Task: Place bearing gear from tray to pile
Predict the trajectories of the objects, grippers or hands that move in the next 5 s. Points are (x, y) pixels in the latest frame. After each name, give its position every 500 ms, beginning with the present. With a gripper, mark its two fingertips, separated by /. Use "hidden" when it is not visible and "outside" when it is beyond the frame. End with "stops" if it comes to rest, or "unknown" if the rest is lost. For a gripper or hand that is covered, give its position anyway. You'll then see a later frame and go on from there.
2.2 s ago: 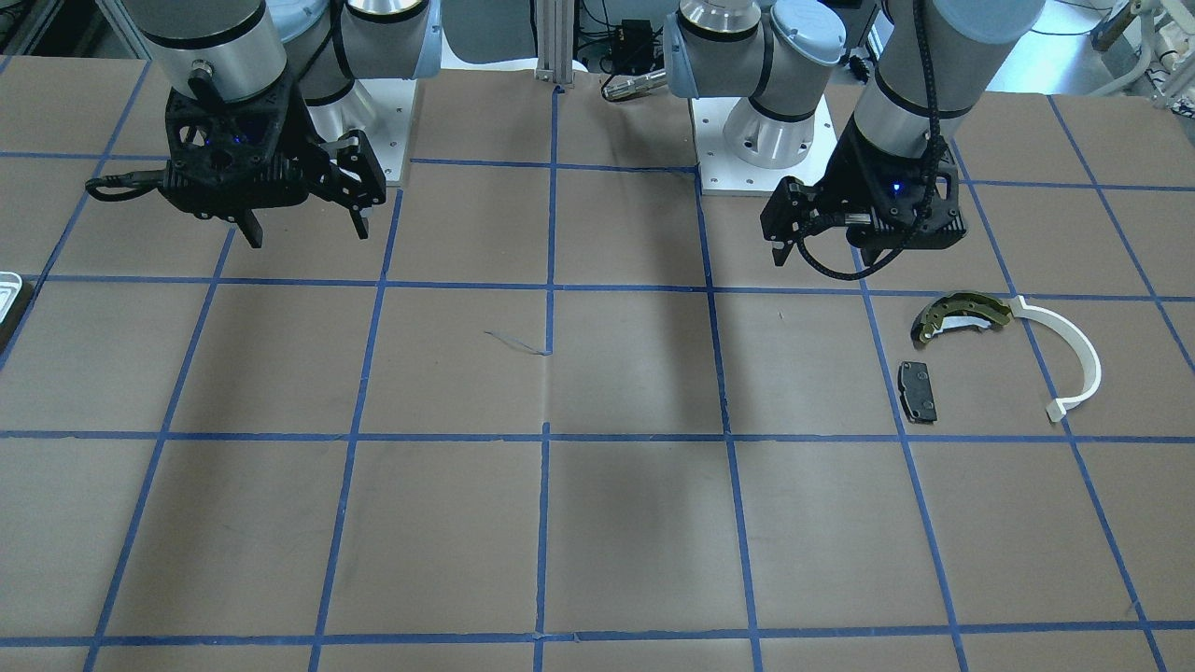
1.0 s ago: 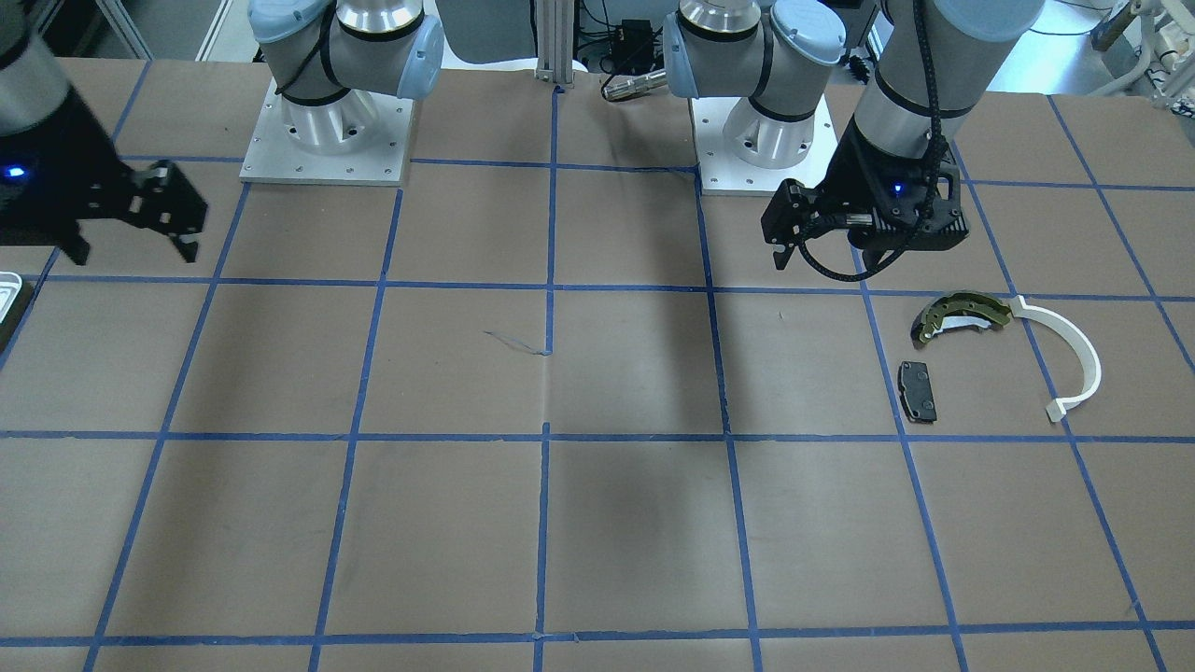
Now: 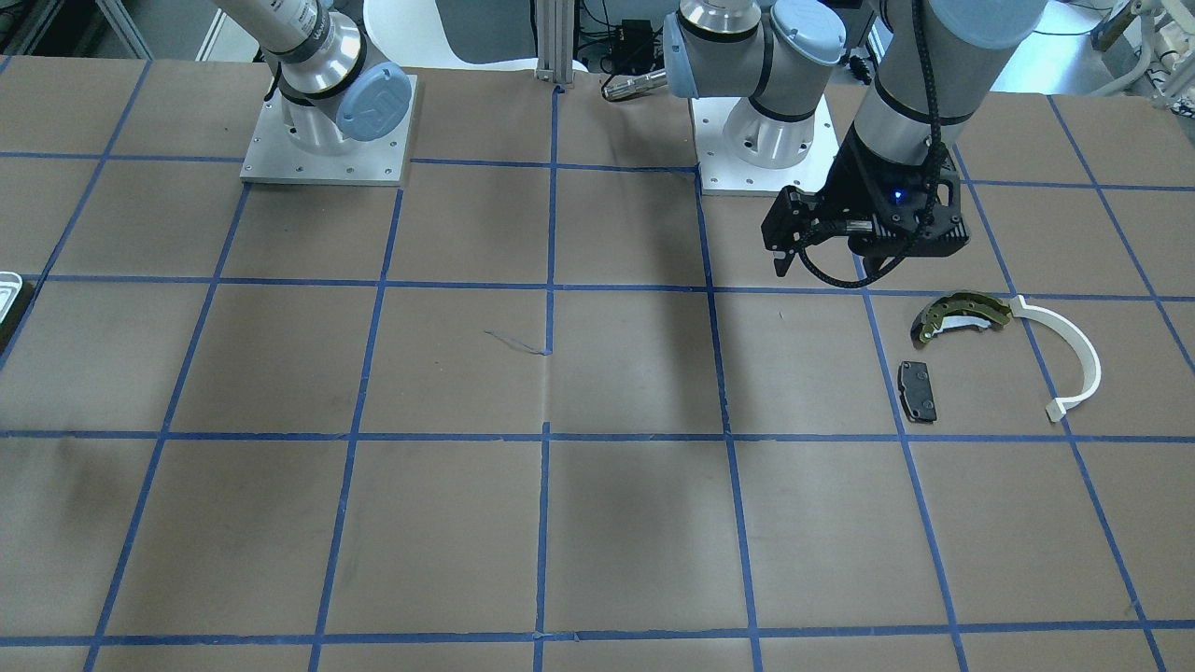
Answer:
robot's right gripper: outside outside outside outside outside outside (95, 410)/(70, 410) (453, 376)/(432, 378) (583, 374)/(566, 376) (601, 379)/(570, 383) (405, 381)/(326, 402)

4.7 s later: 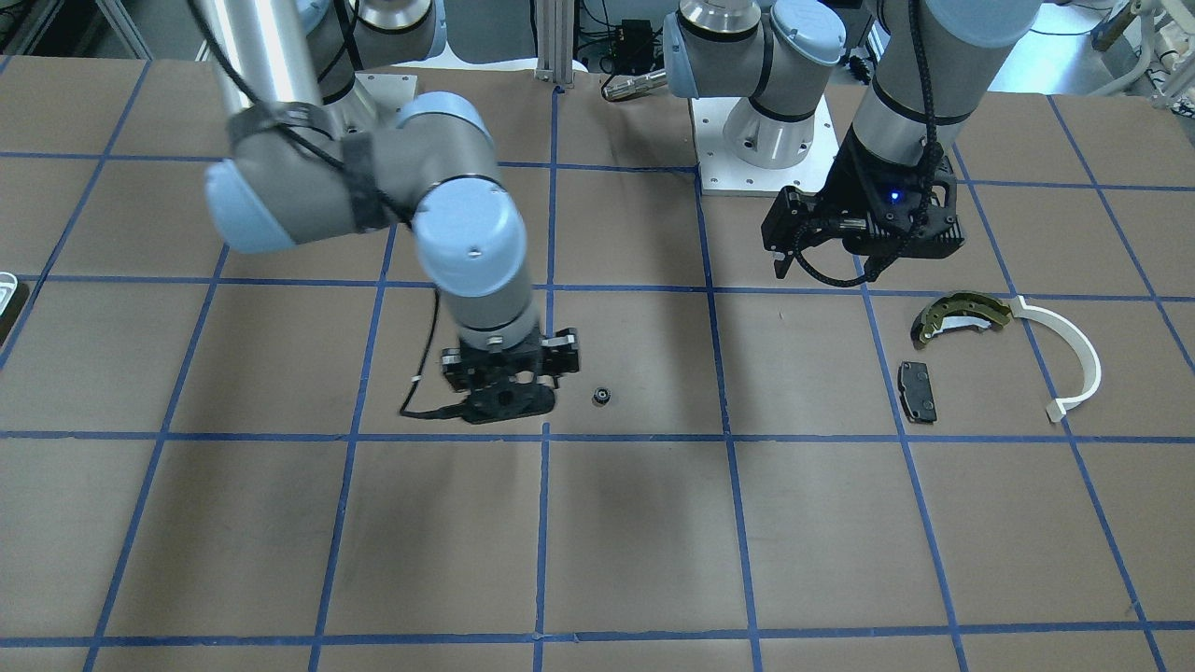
robot's left gripper: (862, 278)/(780, 275) (843, 292)/(764, 289) (753, 330)/(679, 325) (679, 373)/(609, 364) (646, 396)/(582, 386) (631, 404)/(579, 394) (615, 403)/(592, 398) (623, 405)/(607, 402) (757, 418)/(739, 415) (927, 399)/(909, 397) (995, 388)/(978, 386)
robot's right gripper: (555, 382)/(497, 391) (228, 375)/(139, 404) outside outside outside outside outside outside outside outside (19, 363)/outside

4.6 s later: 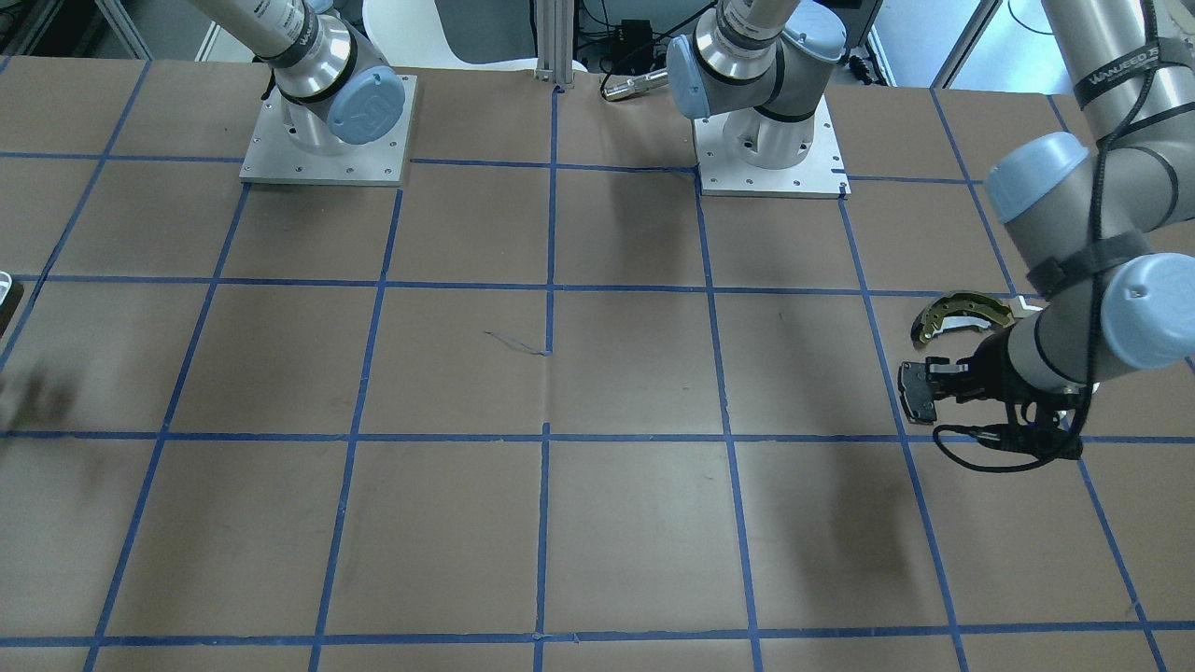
robot's left gripper: (951, 395)/(933, 393) (998, 390)/(981, 388) (986, 392)/(970, 390) (975, 387)/(960, 385) (970, 387)/(955, 385) (985, 388)/(949, 384) (985, 406)/(920, 400) (886, 425)/(813, 427) (812, 419)/(747, 441) (748, 394)/(693, 424) (729, 392)/(679, 419)
robot's right gripper: outside (52, 369)/(29, 383) (287, 381)/(264, 390) (508, 363)/(488, 364) (617, 356)/(598, 356) (645, 361)/(596, 359) (538, 361)/(464, 367) (389, 302)/(296, 312) (359, 256)/(257, 252) (350, 217)/(242, 223) (354, 232)/(250, 237)

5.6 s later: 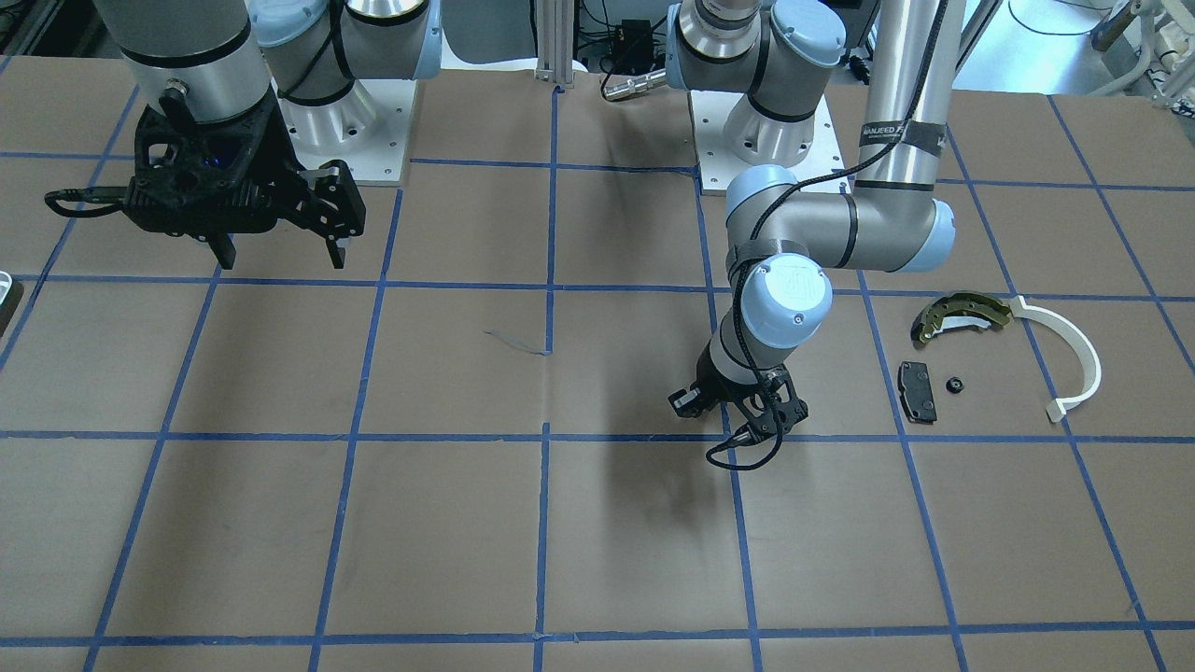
robot's left gripper: (706, 404)/(691, 412) (716, 413)/(708, 416) (826, 429)/(817, 430) (980, 412)/(970, 411) (1035, 389)/(1026, 387) (999, 386)/(991, 383) (988, 386)/(980, 384) (982, 389)/(974, 386) (977, 390)/(969, 388) (982, 392)/(961, 386) (1022, 397)/(971, 385)

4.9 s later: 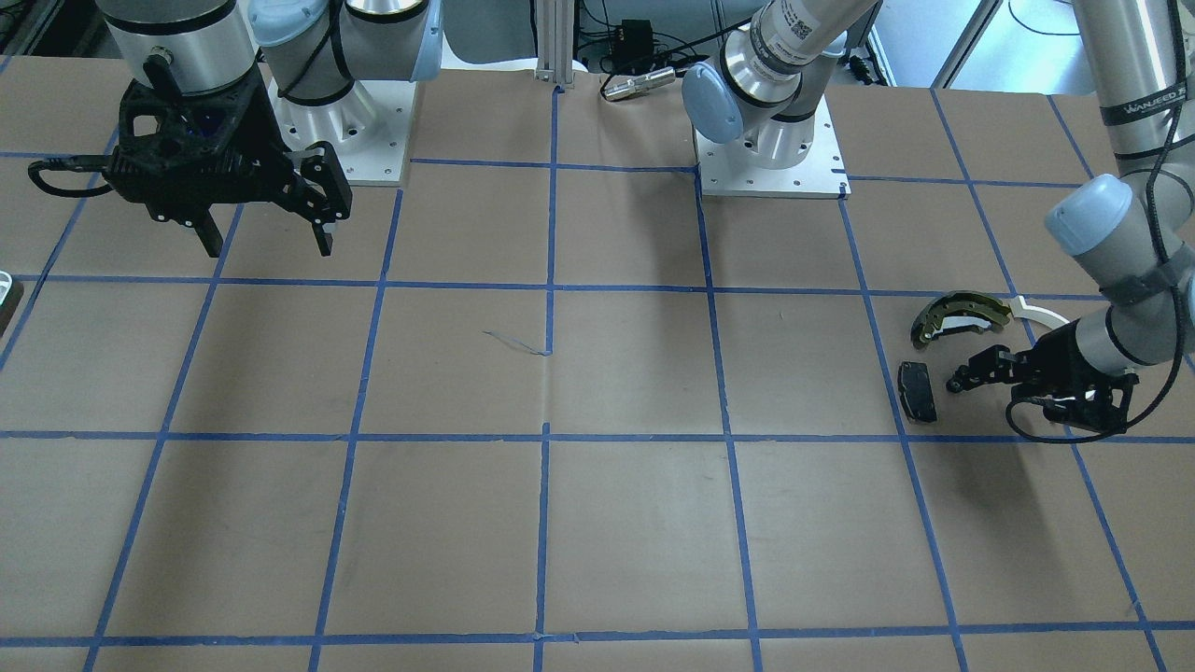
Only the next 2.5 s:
robot's left gripper: (1008, 395)/(964, 384) (1052, 399)/(991, 392) (1017, 378)/(946, 377) (894, 328)/(812, 321) (862, 245)/(777, 235) (857, 233)/(773, 223)

